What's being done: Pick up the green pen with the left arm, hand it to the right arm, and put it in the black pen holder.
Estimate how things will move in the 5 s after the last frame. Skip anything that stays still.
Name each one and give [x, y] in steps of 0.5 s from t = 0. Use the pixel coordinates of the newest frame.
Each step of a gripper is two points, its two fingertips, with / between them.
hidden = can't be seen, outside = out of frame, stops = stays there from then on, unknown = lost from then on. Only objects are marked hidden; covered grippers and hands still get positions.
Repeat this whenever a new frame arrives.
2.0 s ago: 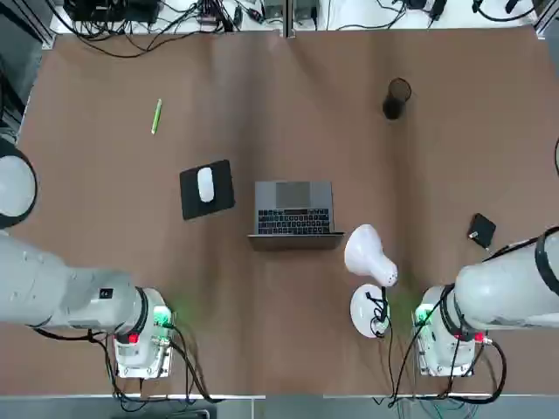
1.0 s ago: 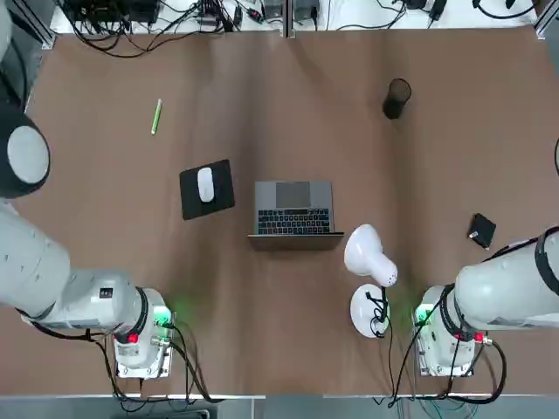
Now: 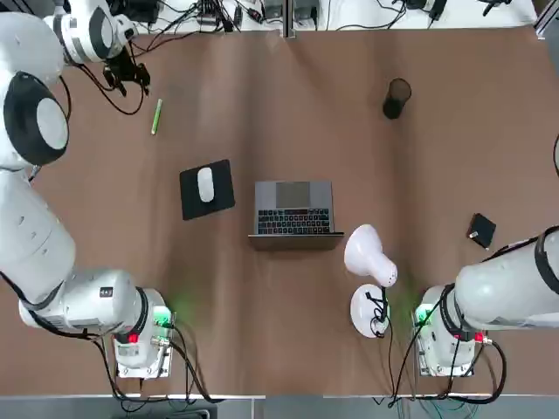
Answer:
green pen: [156, 116] [156, 116] [156, 116] [156, 116] [156, 115] [157, 96] [164, 69] [177, 48] [206, 44] [245, 44] [289, 46]
left gripper: [125, 95]/[148, 93] [136, 111]/[156, 108] [142, 124]/[161, 121] [149, 127]/[159, 126] [152, 127]/[158, 126] [152, 110]/[157, 109] [157, 85]/[162, 83] [168, 64]/[172, 61] [197, 56]/[201, 52] [235, 56]/[239, 52] [272, 59]/[277, 55]
right gripper: [484, 16]/[507, 3] [461, 19]/[483, 8] [440, 21]/[461, 12] [419, 21]/[440, 14] [396, 25]/[415, 17] [384, 31]/[400, 21] [374, 33]/[389, 23] [363, 35]/[378, 26] [351, 34]/[365, 26] [341, 34]/[353, 27] [316, 42]/[321, 19]

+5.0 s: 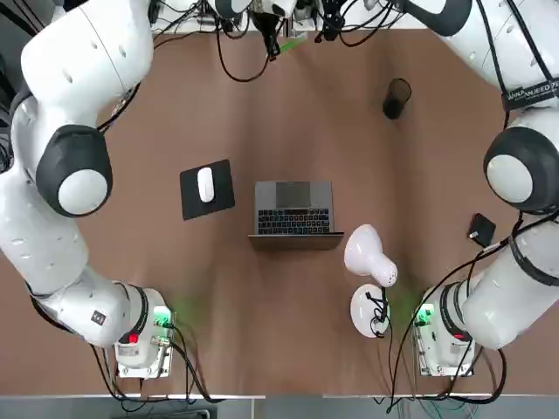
green pen: [289, 46] [294, 43] [300, 33] [301, 30] [301, 29] [303, 26] [305, 24] stops
left gripper: [272, 59]/[277, 55] [279, 58]/[285, 53] [283, 51]/[288, 47] [285, 48]/[290, 44] [286, 47]/[292, 43] [286, 47]/[292, 43] [287, 46]/[293, 42] [287, 45]/[292, 41] [287, 45]/[292, 40] [286, 40]/[293, 35] [286, 39]/[293, 33]
right gripper: [316, 42]/[321, 19] [315, 42]/[319, 17] [314, 41]/[318, 16] [311, 39]/[312, 13] [309, 38]/[307, 11] [312, 24]/[309, 12] [316, 17]/[314, 11] stops

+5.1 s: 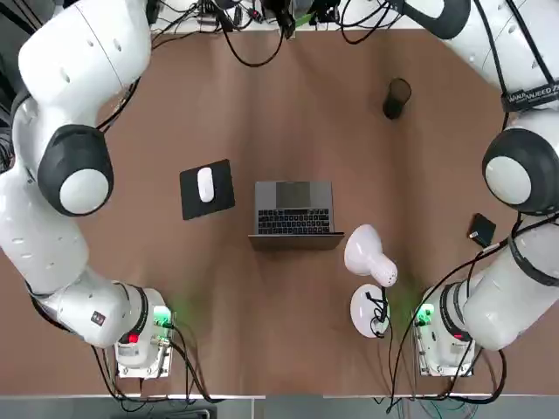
green pen: [301, 22] [300, 21] [328, 18] [357, 25] [384, 29] [403, 34] [408, 46] [406, 56] [403, 68] [401, 78] [399, 85]
left gripper: [286, 38]/[293, 32] [277, 41]/[284, 31] [230, 31]/[239, 25] [203, 21]/[213, 16] outside outside outside outside outside outside outside
right gripper: [314, 17]/[311, 12] [314, 17]/[311, 11] [340, 9]/[336, 5] [367, 9]/[362, 8] [390, 10]/[385, 9] [407, 16]/[402, 15] [411, 28]/[406, 27] [409, 41]/[404, 40] [407, 53]/[402, 53] [405, 63]/[399, 62] [404, 69]/[398, 68]

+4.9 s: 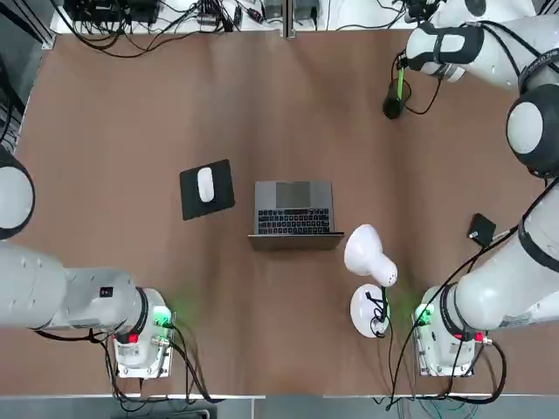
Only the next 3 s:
right gripper: [404, 69]/[398, 68] [405, 70]/[396, 67] [409, 69]/[391, 67] [437, 38]/[416, 36] outside outside outside

